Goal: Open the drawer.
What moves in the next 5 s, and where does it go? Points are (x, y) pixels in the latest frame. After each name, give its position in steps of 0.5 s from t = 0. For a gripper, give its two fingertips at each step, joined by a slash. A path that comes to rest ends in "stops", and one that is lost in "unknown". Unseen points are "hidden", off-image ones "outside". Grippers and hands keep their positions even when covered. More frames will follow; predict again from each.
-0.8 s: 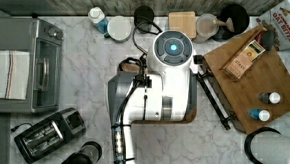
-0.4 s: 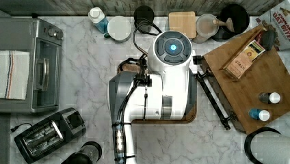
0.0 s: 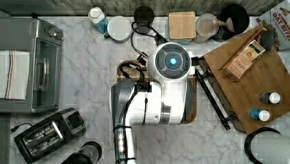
wooden drawer with black handle: (242, 81) (242, 81) (242, 81) (242, 81) (242, 81) (242, 81) (242, 81) (242, 81) (242, 81) (237, 84) (229, 89)
gripper: (165, 78)/(147, 64) (172, 85)/(150, 84) (188, 87)/(168, 92) (213, 86)/(192, 93) (233, 91)/(213, 100) (226, 99)/(207, 107) (223, 98)/(205, 106) (219, 101)/(200, 107) (216, 100)/(199, 109) (211, 103)/(195, 112) (206, 104)/(189, 111)

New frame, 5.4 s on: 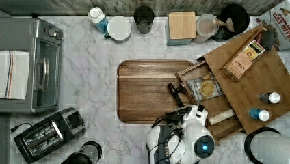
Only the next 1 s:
wooden drawer with black handle: (222, 93) (213, 99) (209, 101)
small bag of chips: (208, 87) (198, 91) (194, 93)
cream-colored wrapped bar: (222, 117) (211, 123) (207, 125)
gripper: (188, 110)/(171, 116) (174, 112)/(159, 121) (171, 115)/(155, 123)

